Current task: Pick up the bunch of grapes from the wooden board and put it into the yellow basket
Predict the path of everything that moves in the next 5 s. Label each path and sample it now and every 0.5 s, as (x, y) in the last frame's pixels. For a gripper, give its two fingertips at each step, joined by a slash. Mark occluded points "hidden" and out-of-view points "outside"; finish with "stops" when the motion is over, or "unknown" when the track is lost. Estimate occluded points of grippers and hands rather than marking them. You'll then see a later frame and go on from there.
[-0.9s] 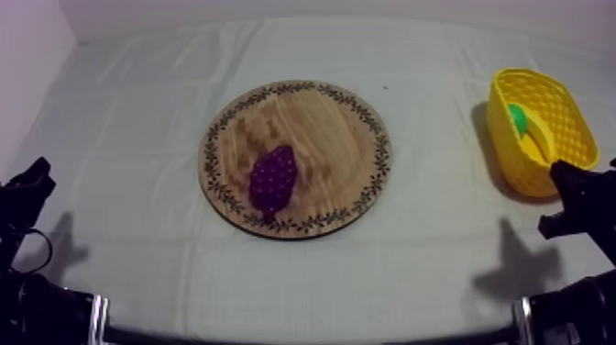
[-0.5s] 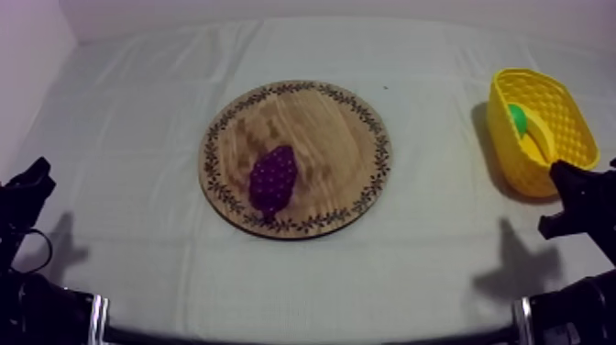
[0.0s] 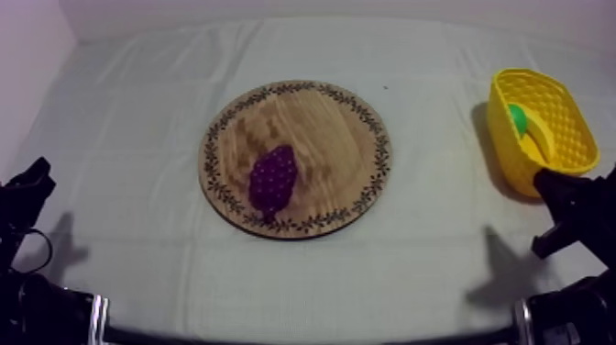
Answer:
purple grape bunch: (273, 181) (273, 181) (273, 181) (273, 181) (273, 181) (273, 181) (273, 181) (273, 181) (273, 181) (273, 181) (268, 164)
robot's right gripper: (544, 180)/(544, 180) (547, 155)/(548, 155) (495, 58)/(496, 57) (350, 30)/(351, 29) (279, 56)/(308, 49) (262, 69)/(333, 52) (263, 99)/(340, 83) (261, 147)/(332, 128) (253, 170)/(320, 152) (250, 182)/(313, 164) (256, 185)/(302, 171)

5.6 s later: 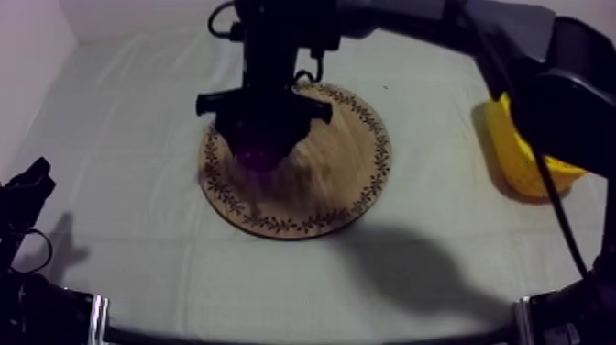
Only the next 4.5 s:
purple grape bunch: (262, 144) (350, 98) (439, 52) (525, 54) (571, 85) (561, 111) (550, 137) (544, 152) stops
robot's right gripper: (245, 147)/(294, 134) (275, 66)/(329, 55) (394, 36)/(442, 30) (522, 54)/(562, 53) (551, 82)/(589, 83) (523, 122)/(568, 119) (528, 108)/(577, 108) (553, 108)/(578, 110) (571, 139)/(573, 138) (571, 164)/(571, 164)

